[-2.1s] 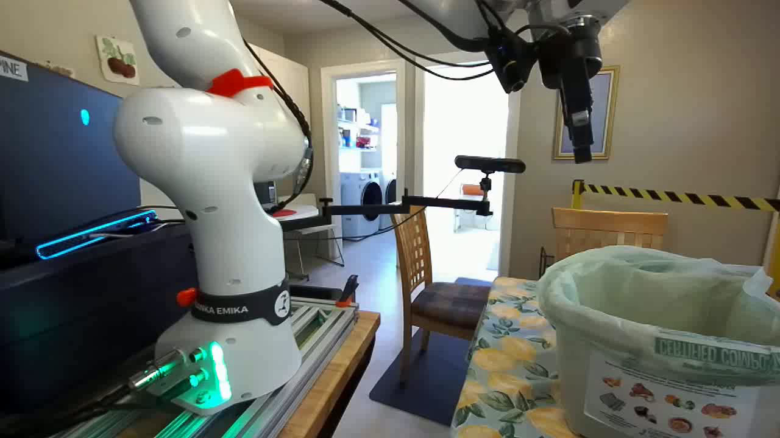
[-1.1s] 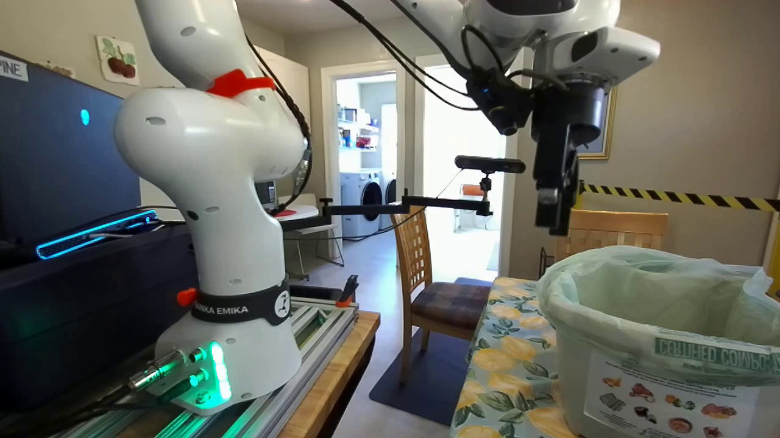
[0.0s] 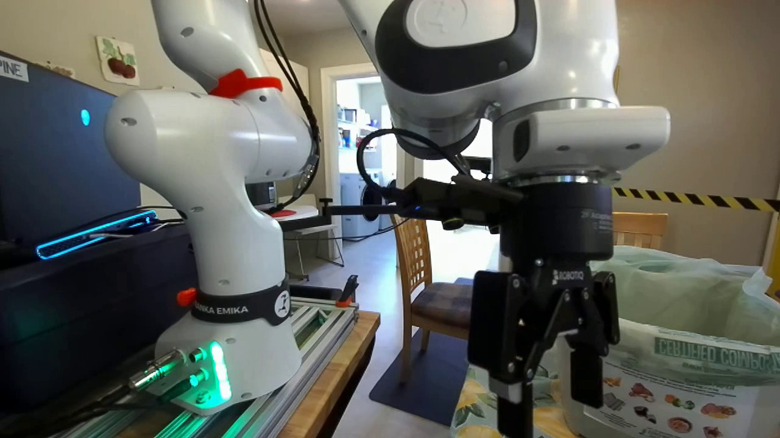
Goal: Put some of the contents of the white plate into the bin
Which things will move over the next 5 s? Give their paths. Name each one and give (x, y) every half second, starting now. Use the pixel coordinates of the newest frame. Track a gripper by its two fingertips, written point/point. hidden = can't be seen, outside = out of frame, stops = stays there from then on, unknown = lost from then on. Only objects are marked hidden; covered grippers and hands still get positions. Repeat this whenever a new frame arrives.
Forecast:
green snack wrapper: hidden hidden hidden hidden hidden hidden hidden hidden hidden (743, 416) (734, 309)
gripper: outside/(585, 406) outside/(606, 402) outside outside outside outside outside outside outside (770, 429)/(765, 418) (759, 299)/(753, 292)

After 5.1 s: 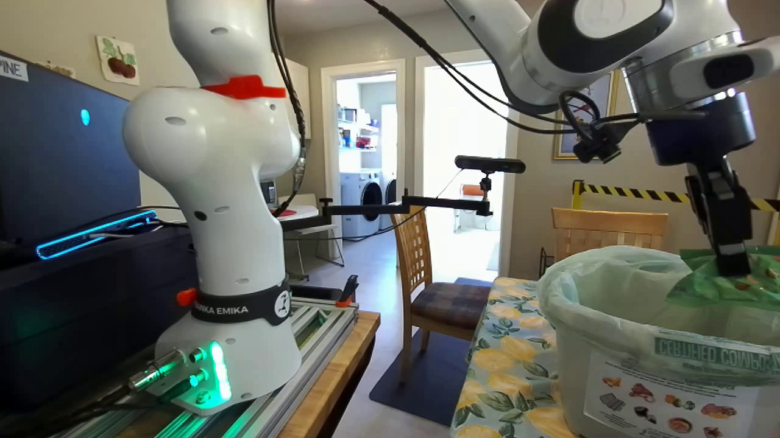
green snack wrapper: (731, 279) (681, 249) hidden hidden hidden hidden hidden hidden hidden hidden hidden
gripper: (741, 276)/(736, 270) (668, 249)/(663, 238) (747, 409)/(728, 355) outside outside outside outside outside outside outside outside

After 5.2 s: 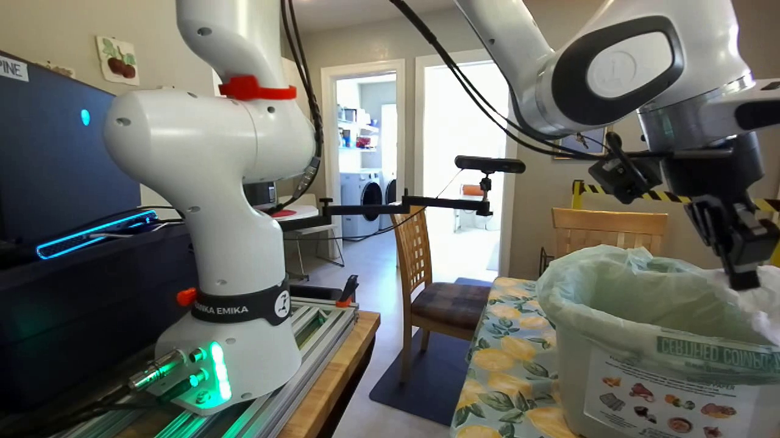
gripper: (753, 290)/(751, 289) (698, 284)/(687, 273) outside outside outside outside outside outside outside outside outside

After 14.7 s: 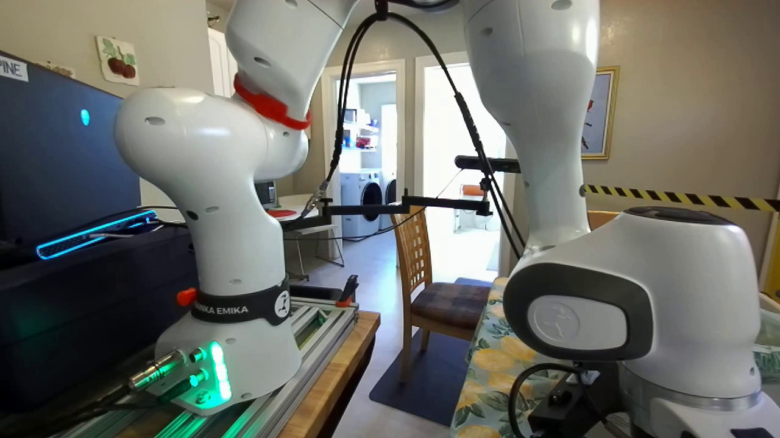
red and clear wrapper: hidden hidden hidden (700, 432) (718, 334) (683, 288) hidden hidden hidden hidden hidden
gripper: outside outside outside outside (764, 352)/(748, 334) (689, 285)/(682, 269) (696, 334)/(676, 296) outside outside outside outside

